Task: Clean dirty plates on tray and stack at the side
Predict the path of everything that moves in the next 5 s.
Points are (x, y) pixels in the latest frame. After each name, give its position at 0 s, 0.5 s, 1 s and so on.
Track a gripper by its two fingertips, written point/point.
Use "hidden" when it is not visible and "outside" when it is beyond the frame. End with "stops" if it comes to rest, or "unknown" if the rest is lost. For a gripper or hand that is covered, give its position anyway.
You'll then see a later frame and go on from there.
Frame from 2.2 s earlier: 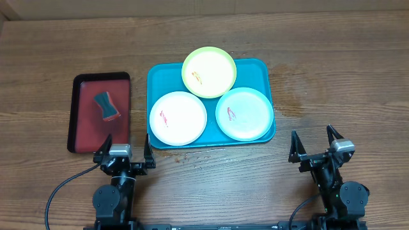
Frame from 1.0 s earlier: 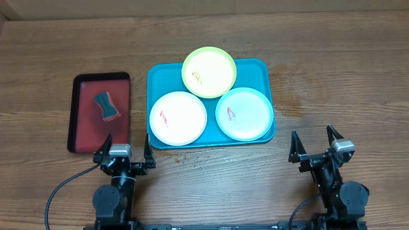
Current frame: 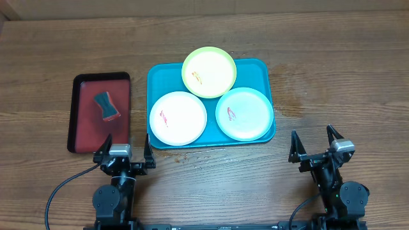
robot's left gripper: (112, 136)/(146, 135) (112, 136)/(146, 135) (111, 135)/(145, 134) (116, 125)/(153, 137) (118, 126)/(154, 138) (97, 123)/(137, 125) (95, 83)/(135, 86) (55, 86)/(89, 70) (65, 88)/(95, 70) (81, 102)/(107, 86) (92, 111)/(114, 98)

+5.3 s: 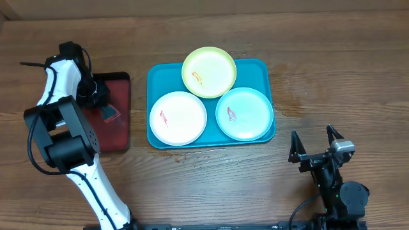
green and pink sponge: (107, 106) (106, 107) (105, 108) (105, 107) (105, 109) (85, 79) (100, 102) (82, 82) (108, 104) (143, 90) (186, 109)
robot's left gripper: (100, 104)/(104, 101) (96, 123)/(121, 109) (108, 115)/(111, 114) (93, 112)/(116, 99) (104, 111)/(104, 111) (87, 78)/(87, 78) (101, 103)/(101, 102) (82, 81)/(82, 81) (97, 101)/(97, 101) (157, 87)/(157, 87) (188, 109)/(188, 109)

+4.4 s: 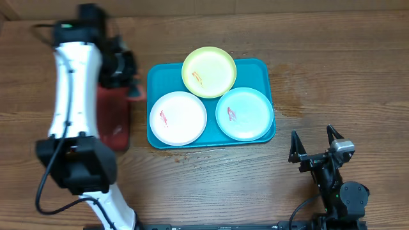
green and pink sponge: (132, 86) (187, 107) (179, 116) stops
robot's left gripper: (139, 83)/(139, 83) (189, 106)/(189, 106) (175, 112)/(189, 108) (142, 75)/(159, 66) (115, 82)/(136, 67) (114, 82)/(137, 66) (114, 85)/(138, 69) (113, 87)/(139, 69) (113, 89)/(139, 71) (115, 90)/(144, 72) (125, 87)/(154, 75)
robot's right gripper: (291, 132)/(326, 127) (291, 132)/(326, 127) (291, 132)/(326, 127) (292, 131)/(327, 126) (301, 134)/(345, 122) (316, 106)/(370, 94) (262, 64)/(287, 51) (207, 99)/(235, 94) (190, 84)/(217, 79) (193, 100)/(207, 97) (197, 105)/(210, 102)

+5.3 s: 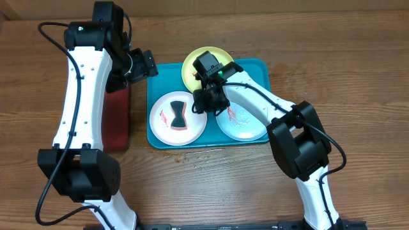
green and pink sponge: (178, 116) (178, 116) (178, 116) (178, 116) (178, 116) (179, 117) (168, 117) (156, 116) (160, 112) (175, 109) (183, 112)
robot's left gripper: (125, 87)/(154, 75) (146, 98)/(165, 92) (174, 112)/(185, 110) (175, 113)/(181, 112) (171, 117)/(178, 116) (177, 117)/(187, 116) (173, 119)/(173, 119) (152, 118)/(152, 118) (165, 111)/(165, 111) (180, 107)/(180, 107) (185, 116)/(185, 116)
robot's right gripper: (199, 110)/(211, 108) (202, 110)/(207, 109) (204, 110)/(208, 109) (204, 109)/(208, 109) (203, 109)/(208, 108) (203, 109)/(207, 108) (203, 109)/(208, 108) (202, 109)/(206, 108) (201, 107)/(204, 106) stops

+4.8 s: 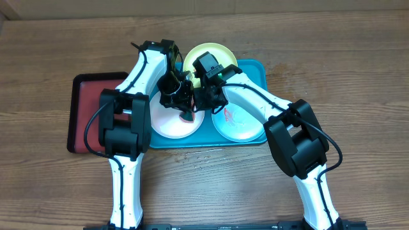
green and pink sponge: (187, 109) (177, 117) (169, 112) (168, 103) (169, 102) (169, 103) (170, 102) (162, 111) (157, 112) (166, 108) (168, 115)
robot's left gripper: (190, 111)/(190, 111) (174, 119)/(175, 119) (164, 113)/(164, 113) (168, 101)/(168, 101) (172, 101)/(172, 101) (170, 104)/(170, 104) (170, 104)/(170, 104) (164, 110)/(165, 110) (156, 110)/(156, 110) (173, 109)/(174, 109) (160, 116)/(160, 116)

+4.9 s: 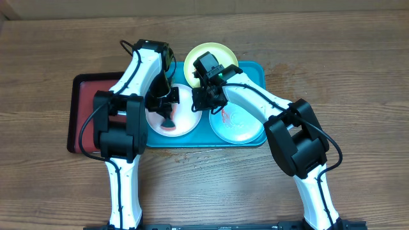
green and pink sponge: (168, 117) (169, 108) (175, 107) (164, 115) (174, 105) (179, 102) (181, 102) (181, 105) (166, 112) (131, 92) (101, 91)
white plate: (174, 110) (174, 109) (174, 109) (174, 109) (174, 109) (174, 110) (174, 110) (174, 111) (174, 112) (171, 112) (167, 104)
robot's left gripper: (167, 118)/(167, 118) (165, 102)/(165, 102) (182, 106)/(182, 106) (163, 115)/(163, 115) (171, 99)/(171, 99) (180, 112)/(180, 112) (162, 100)/(162, 100) (187, 105)/(188, 105) (165, 113)/(165, 113) (123, 78)/(123, 78) (99, 91)/(99, 90)
robot's right gripper: (202, 106)/(202, 106) (203, 107)/(203, 107) (203, 106)/(203, 106) (203, 106)/(203, 106) (203, 107)/(203, 107) (203, 107)/(203, 107) (203, 107)/(203, 107) (202, 107)/(202, 107) (202, 108)/(202, 108) (200, 107)/(200, 107) (190, 93)/(190, 93)

